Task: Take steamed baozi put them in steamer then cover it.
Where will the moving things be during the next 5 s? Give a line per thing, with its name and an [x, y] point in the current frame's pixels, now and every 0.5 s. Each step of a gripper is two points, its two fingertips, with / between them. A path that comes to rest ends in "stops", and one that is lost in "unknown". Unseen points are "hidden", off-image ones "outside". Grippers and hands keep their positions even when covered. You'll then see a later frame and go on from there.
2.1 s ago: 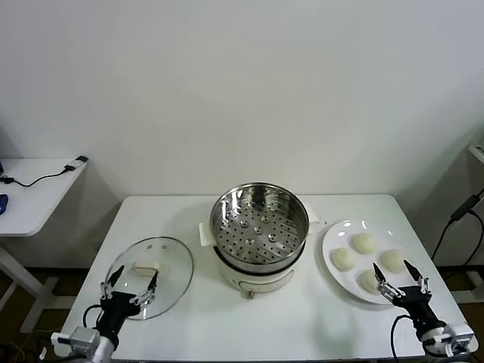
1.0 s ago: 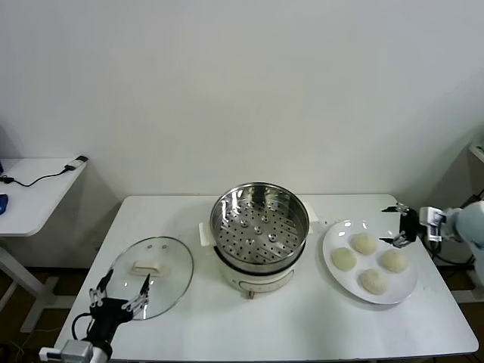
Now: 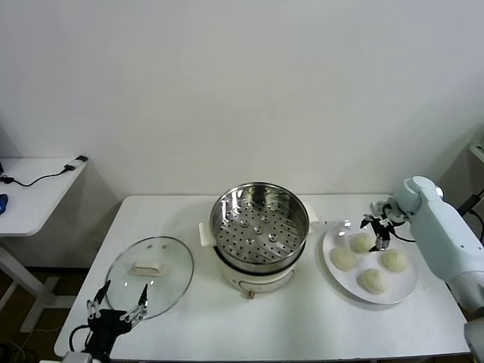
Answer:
white baozi: [365, 243] [364, 243] [361, 230] [343, 210] [307, 204] [271, 199] [257, 202] [257, 206] stops
robot's left gripper: [112, 280]/[147, 284] [113, 281]/[148, 285] [114, 282]/[149, 286] [114, 281]/[149, 285] [114, 283]/[149, 286] [113, 283]/[148, 285] [114, 283]/[149, 286] [115, 284]/[150, 286] [117, 283]/[152, 286] [123, 278]/[157, 282] [128, 275]/[161, 281]
robot's right gripper: [361, 231]/[368, 255] [361, 235]/[367, 256] [361, 225]/[366, 242] [317, 174]/[324, 190] [261, 176]/[278, 188] [249, 193]/[267, 201] [247, 201]/[267, 211] [244, 198]/[267, 211] [252, 183]/[277, 197] [296, 170]/[321, 186] [340, 186]/[351, 213]

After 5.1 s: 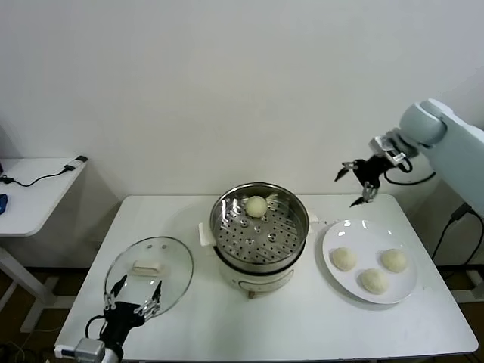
white baozi: [343, 259] [343, 259] [343, 259] [343, 259] [343, 259] [341, 254] [317, 222] [294, 191] [266, 197] [236, 218] [228, 225]
robot's left gripper: [128, 275]/[161, 280] [129, 278]/[162, 284] [128, 280]/[161, 286] [127, 282]/[161, 288] [128, 281]/[161, 287] [129, 281]/[162, 287] [127, 275]/[160, 280] [121, 271]/[154, 276] [117, 269]/[151, 273] [118, 267]/[152, 270] [119, 265]/[153, 268]
robot's right gripper: [343, 192]/[353, 218] [354, 230]/[358, 256] [348, 242]/[352, 267] [341, 248]/[345, 273] [344, 248]/[348, 273] [347, 248]/[350, 266] [341, 204]/[345, 223] [294, 175]/[299, 194] [251, 197]/[255, 214] [229, 215]/[233, 232] [227, 217]/[232, 237]

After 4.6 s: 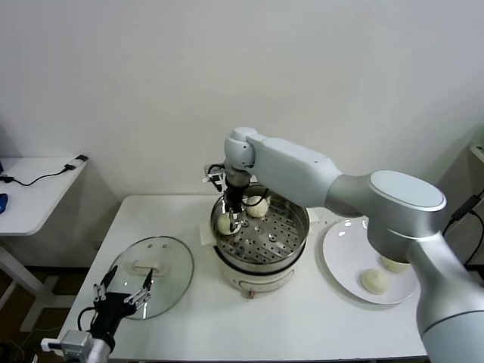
white baozi: [374, 281] [374, 281] [374, 281] [374, 281] [374, 281] [374, 281] [374, 281] [374, 281] [374, 277] [358, 254] [316, 212]
robot's left gripper: [118, 266]/[152, 269] [120, 264]/[153, 268] [124, 263]/[158, 267] [131, 267]/[164, 271] [132, 275]/[165, 278] [130, 277]/[164, 280] [131, 278]/[164, 281] [131, 277]/[163, 280] [131, 277]/[164, 280] [130, 273]/[162, 275] [124, 266]/[158, 268]
robot's right gripper: [228, 217]/[232, 234] [227, 213]/[233, 235] [264, 188]/[273, 213] [336, 205]/[345, 232] [368, 247]/[378, 275] [380, 265]/[390, 293] [376, 266]/[385, 293] [370, 267]/[379, 294] [371, 272]/[378, 291] [361, 233]/[368, 253] [311, 188]/[321, 206]

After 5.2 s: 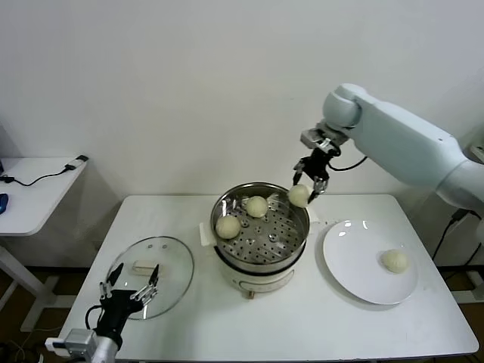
white baozi: [299, 195] [273, 211] [263, 236] [257, 247] stops
robot's left gripper: [124, 264]/[158, 265] [122, 263]/[156, 264] [123, 261]/[157, 262] [124, 263]/[157, 263] [126, 262]/[159, 263] [132, 263]/[165, 265] [137, 268]/[169, 270] [135, 278]/[168, 279] [132, 281]/[165, 283] stops
robot's right gripper: [289, 191]/[305, 207] [261, 213]/[284, 219] [251, 241]/[274, 241] [244, 252]/[269, 251] [255, 225]/[285, 233] [314, 193]/[330, 218] [369, 214]/[377, 240] [386, 236]/[394, 261] [387, 248]/[397, 273] stops

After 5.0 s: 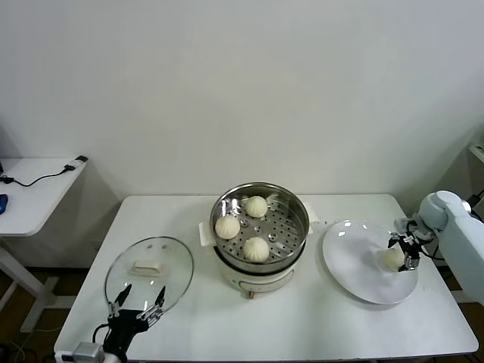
white baozi: [394, 259] [387, 247] [366, 218] [309, 190] [279, 200] [281, 214] [282, 221] stops
robot's left gripper: [132, 284]/[164, 286] [135, 283]/[166, 285] [132, 274]/[163, 277] [128, 264]/[160, 266] [127, 261]/[159, 262] [127, 260]/[159, 262] [127, 260]/[159, 261] [124, 259]/[157, 259] [114, 251]/[147, 248] [96, 244]/[131, 242] [85, 239]/[117, 251]
robot's right gripper: [389, 248]/[398, 272] [388, 248]/[395, 266] [361, 205]/[367, 223] [302, 183]/[308, 201] [277, 197]/[284, 214] [279, 210]/[286, 227] [281, 205]/[290, 228] [287, 181]/[290, 207] [299, 151]/[289, 178] [365, 163]/[340, 177] [400, 211]/[372, 215]

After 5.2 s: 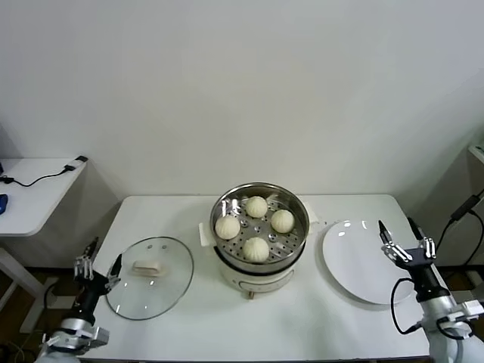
glass lid with white handle: [149, 278] [149, 278] [149, 278] [149, 278] [149, 278] [147, 278] [145, 278] [142, 278] [135, 275] [137, 251] [170, 222]
robot's left gripper: [97, 237]/[121, 253] [124, 247]/[137, 266] [130, 255]/[141, 274] [136, 251]/[146, 270] [136, 247]/[146, 265] [135, 240]/[145, 256] [135, 240]/[143, 253] [137, 248]/[139, 252] [126, 246]/[127, 248] [118, 223]/[120, 225] [147, 194]/[149, 196]
robot's right gripper: [405, 221]/[377, 224] [417, 235]/[387, 235] [419, 239]/[390, 239] [421, 241]/[392, 241] [421, 244]/[392, 243] [423, 246]/[394, 245] [423, 246]/[394, 245] [423, 246]/[393, 245] [423, 241]/[392, 241] [424, 240]/[394, 240] [429, 246]/[399, 245]

